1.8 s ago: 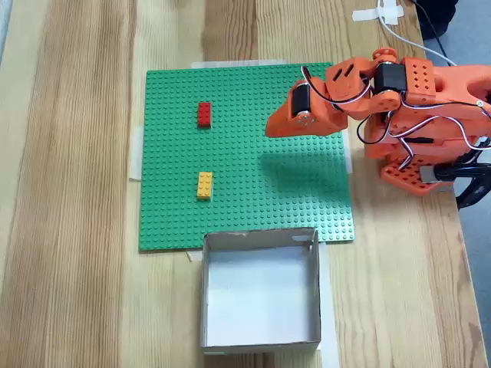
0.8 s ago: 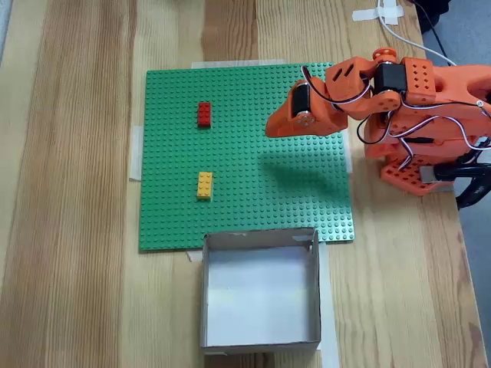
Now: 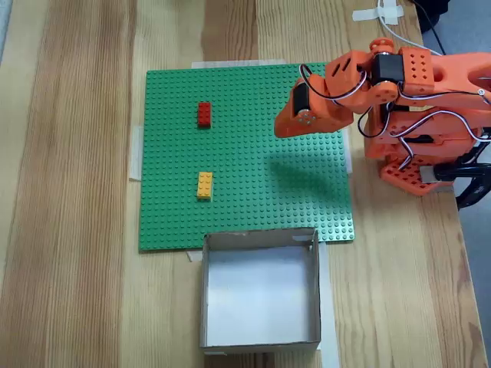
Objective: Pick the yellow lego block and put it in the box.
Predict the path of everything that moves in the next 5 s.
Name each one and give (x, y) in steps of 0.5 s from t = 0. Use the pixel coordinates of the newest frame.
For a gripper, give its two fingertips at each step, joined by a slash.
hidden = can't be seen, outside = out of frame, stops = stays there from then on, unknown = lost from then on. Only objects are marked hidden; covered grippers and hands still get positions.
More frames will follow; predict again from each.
gripper: (275, 134)/(275, 134) (269, 122)/(269, 122) (250, 121)/(250, 121) (230, 141)/(229, 141) (224, 162)/(222, 161) (219, 177)/(209, 176) (218, 183)/(202, 182) (218, 189)/(202, 187) (218, 189)/(203, 188) (217, 189)/(205, 187) (214, 186)/(205, 185)

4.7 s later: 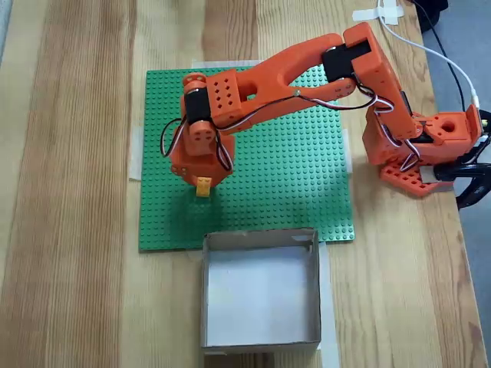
yellow lego block: (203, 184) (203, 181) (203, 177) (203, 173) (203, 170) (208, 176) (223, 199) (243, 236) (261, 268) (270, 287) (268, 291)
gripper: (215, 187)/(204, 186) (214, 185)/(205, 184) (217, 184)/(208, 183) (212, 177)/(203, 177) (211, 171)/(201, 170) (214, 173)/(204, 172) (224, 200)/(213, 201) (241, 237)/(231, 240) (265, 261)/(255, 267) (274, 280)/(266, 286) (271, 285)/(263, 291)

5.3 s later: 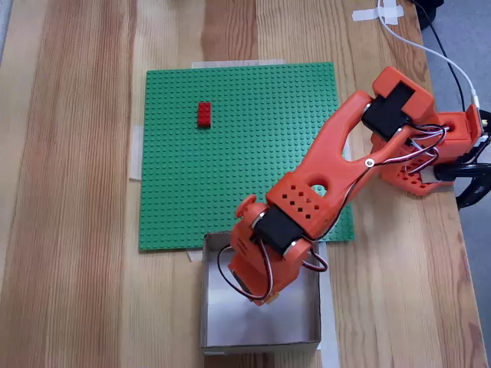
gripper: (272, 284)/(264, 290) (279, 285)/(266, 294) (274, 285)/(264, 292) (249, 253)/(246, 255) (227, 199)/(227, 199) (228, 152)/(227, 152) (246, 135)/(246, 135) (267, 147)/(267, 147) (275, 152)/(275, 152) stops

